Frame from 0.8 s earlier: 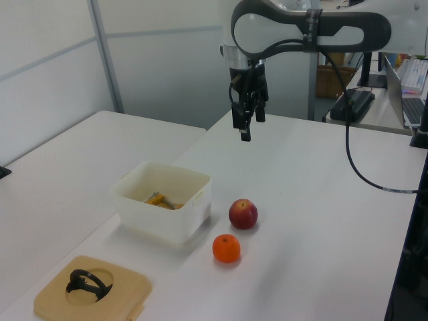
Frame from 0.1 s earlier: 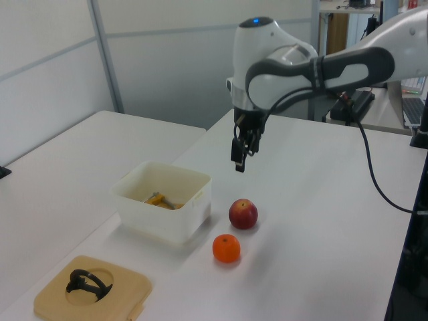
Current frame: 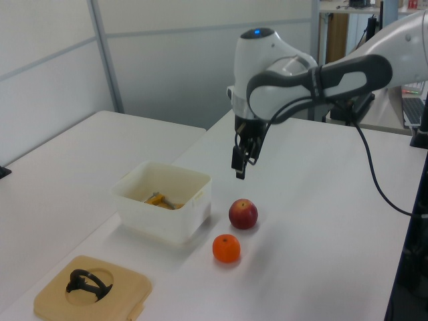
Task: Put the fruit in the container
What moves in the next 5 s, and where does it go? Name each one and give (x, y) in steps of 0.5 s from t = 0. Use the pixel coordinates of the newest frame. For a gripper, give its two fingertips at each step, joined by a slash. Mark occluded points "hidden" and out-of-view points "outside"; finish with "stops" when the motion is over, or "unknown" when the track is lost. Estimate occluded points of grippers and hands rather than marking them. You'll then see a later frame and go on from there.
red apple: (243, 214) (243, 214) (242, 214) (240, 211) (228, 186) (200, 165) (184, 200) (188, 199) stops
gripper: (254, 159)/(241, 178) (251, 188)/(240, 207) (251, 201)/(241, 222) (248, 201)/(240, 218) (238, 174)/(228, 189) (211, 153)/(194, 163) (210, 157)/(189, 169) (228, 176)/(213, 193) (234, 208)/(223, 230) (235, 226)/(228, 250) (238, 239)/(233, 261)

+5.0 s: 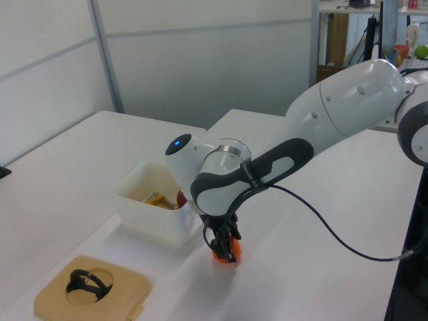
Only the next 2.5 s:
orange: (226, 249) (214, 233) (203, 203) (189, 178) (183, 191) hidden
gripper: (238, 239)/(233, 261) (231, 235)/(227, 255) (216, 196)/(207, 212) (209, 177)/(197, 191) (198, 169)/(183, 182) (228, 160)/(212, 175)

